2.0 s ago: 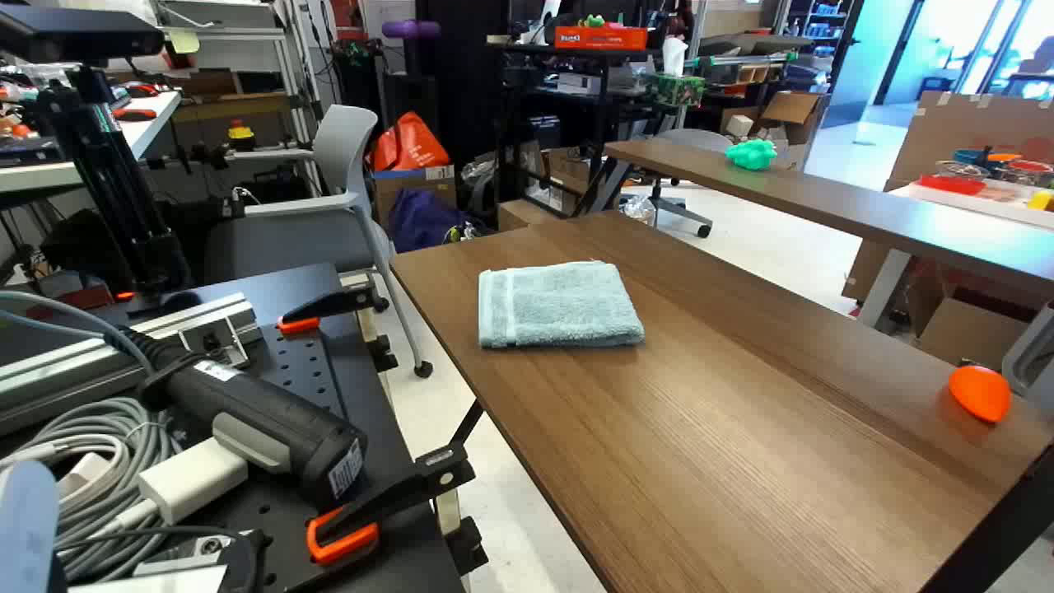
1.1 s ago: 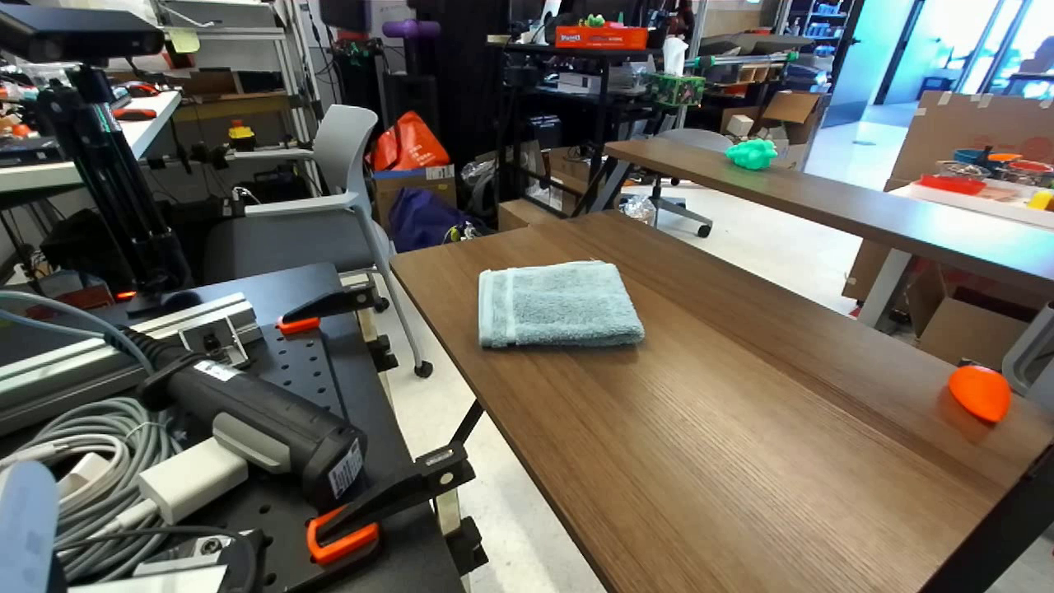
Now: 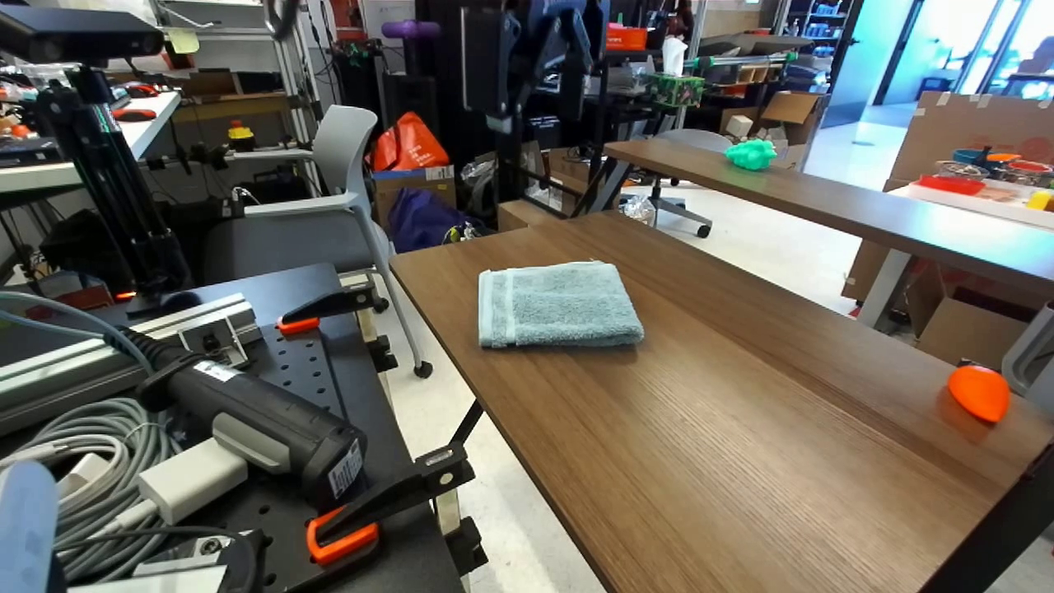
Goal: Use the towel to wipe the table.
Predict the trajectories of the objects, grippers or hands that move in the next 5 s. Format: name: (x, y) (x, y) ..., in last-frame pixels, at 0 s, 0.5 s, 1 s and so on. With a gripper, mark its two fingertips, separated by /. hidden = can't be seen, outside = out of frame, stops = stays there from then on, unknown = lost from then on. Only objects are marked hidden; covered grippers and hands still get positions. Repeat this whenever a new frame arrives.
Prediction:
light blue folded towel: (558, 306) (558, 306) (558, 306) (558, 306) (558, 306) (558, 306) (558, 306) (558, 305) (558, 303) (625, 333) (703, 367)
gripper: (510, 154)/(567, 118) (528, 236)/(585, 210) (528, 242)/(585, 216) (547, 298)/(608, 277) (551, 302)/(608, 283) (545, 284)/(601, 272) (565, 299)/(624, 295) (558, 292)/(616, 285) (489, 302)/(542, 288) (505, 320)/(555, 299) (564, 342)/(624, 326)

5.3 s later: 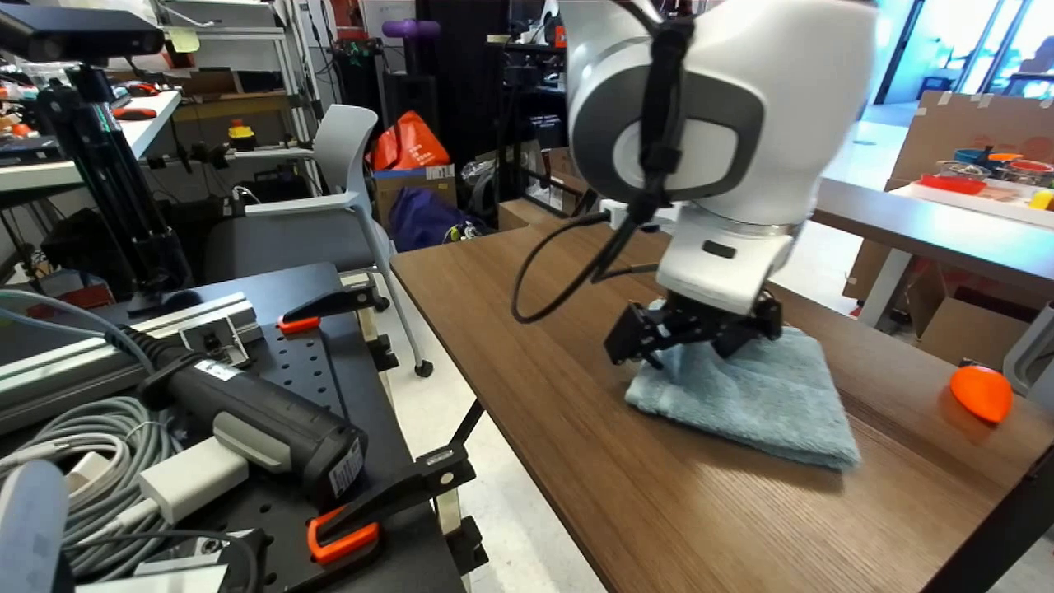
light blue folded towel: (744, 385) (775, 421) (654, 519) (645, 525) (671, 524) (716, 523) (727, 477) (726, 413) (791, 426) (815, 420) (768, 377)
gripper: (639, 381)/(711, 369) (663, 416)/(739, 401) (529, 499)/(612, 457) (493, 529)/(587, 478) (554, 508)/(642, 471) (585, 522)/(680, 495) (612, 431)/(695, 418) (628, 380)/(705, 372) (689, 400)/(769, 397) (713, 400)/(793, 395) (708, 368)/(786, 362)

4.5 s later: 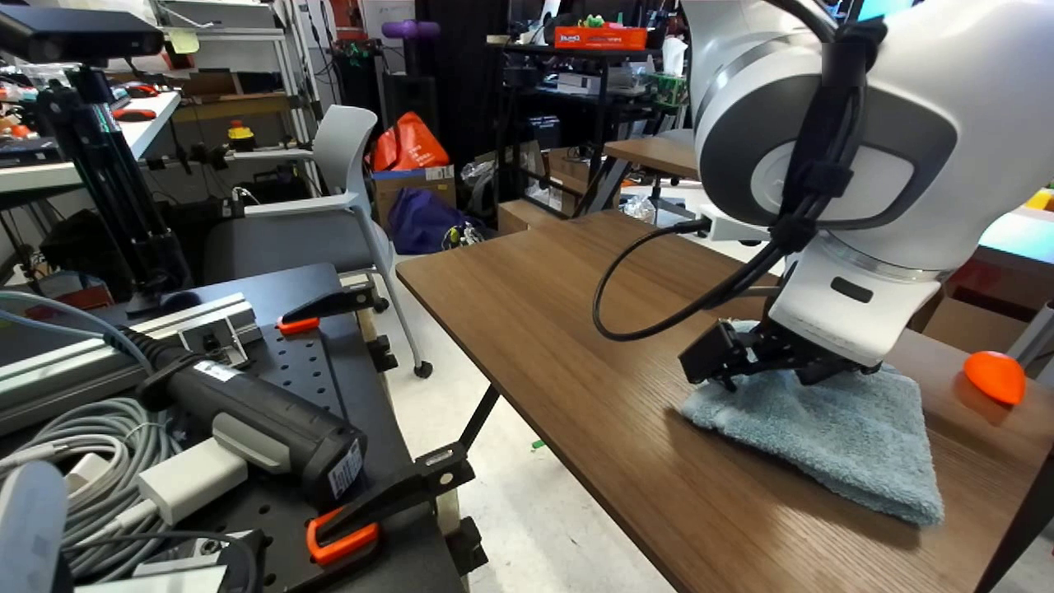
light blue folded towel: (819, 423) (772, 380) (725, 336) (693, 306) (693, 306) (693, 306) (693, 306) (685, 303) (671, 296) (654, 291) (587, 282)
gripper: (711, 401)/(792, 396) (709, 370)/(787, 364) (676, 327)/(745, 319) (554, 247)/(606, 233) (539, 231)/(588, 212) (577, 201)/(634, 174) (641, 231)/(703, 198) (708, 306)/(777, 271) (651, 321)/(716, 301) (645, 316)/(709, 299) (601, 317)/(664, 306)

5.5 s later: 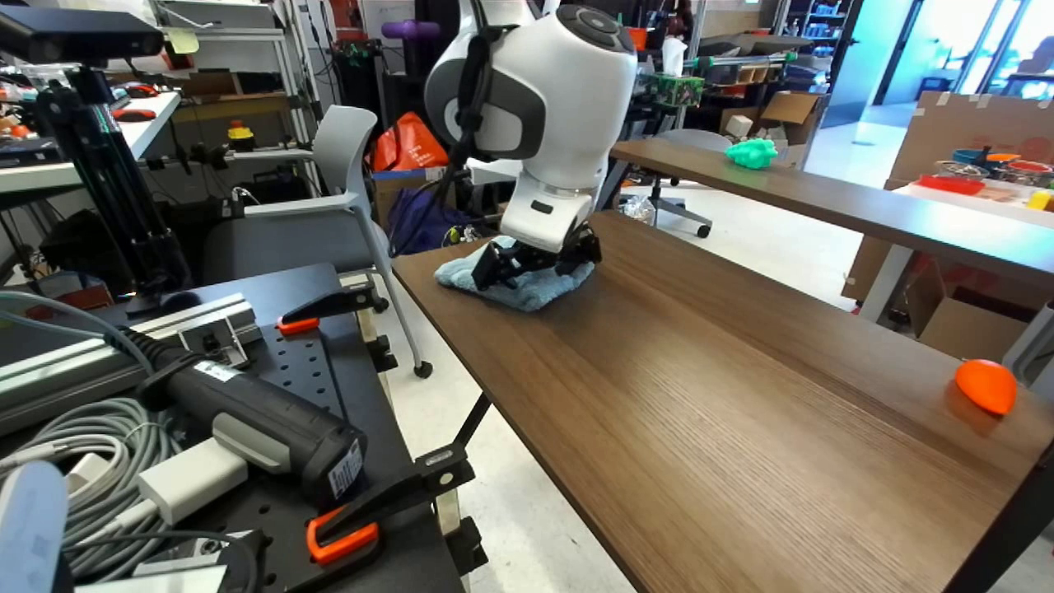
light blue folded towel: (516, 272) (507, 270) (578, 266) (651, 272) (732, 324) (777, 383) (720, 374) (683, 388) (647, 402) (666, 416) (795, 427)
gripper: (507, 300)/(561, 286) (499, 296)/(552, 280) (597, 277)/(655, 264) (634, 284)/(694, 272) (748, 350)/(833, 331) (793, 420)/(891, 394) (710, 401)/(784, 372) (583, 393)/(650, 372) (587, 416)/(668, 407) (654, 440)/(754, 442) (770, 450)/(893, 467)

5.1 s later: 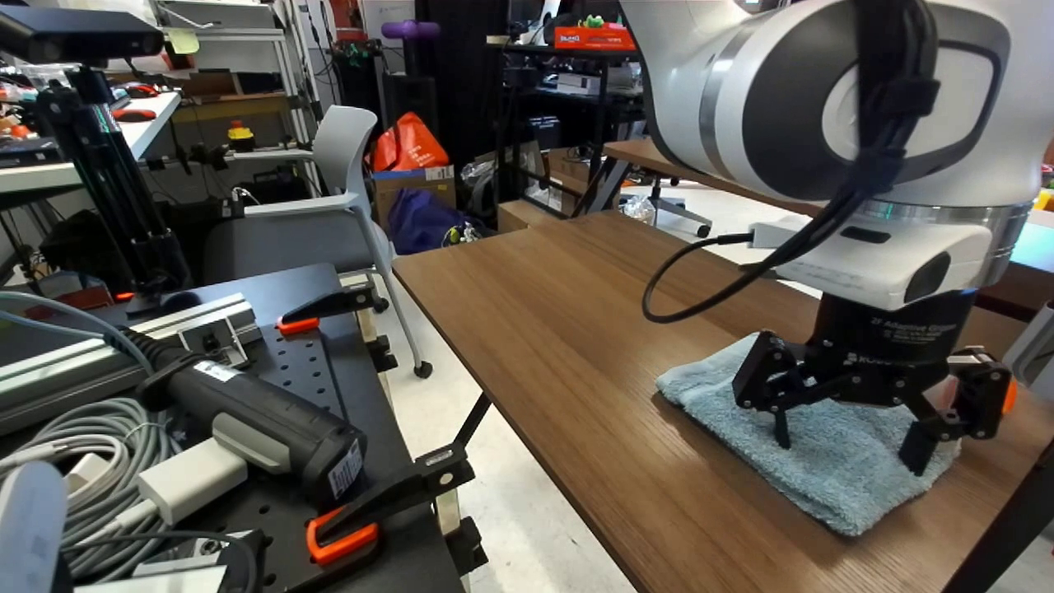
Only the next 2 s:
light blue folded towel: (812, 428) (724, 336) (570, 265) (538, 263) (519, 262)
gripper: (777, 452)/(901, 470) (709, 374)/(794, 380) (563, 293)/(620, 292) (519, 260)/(574, 249) (538, 198)/(599, 177)

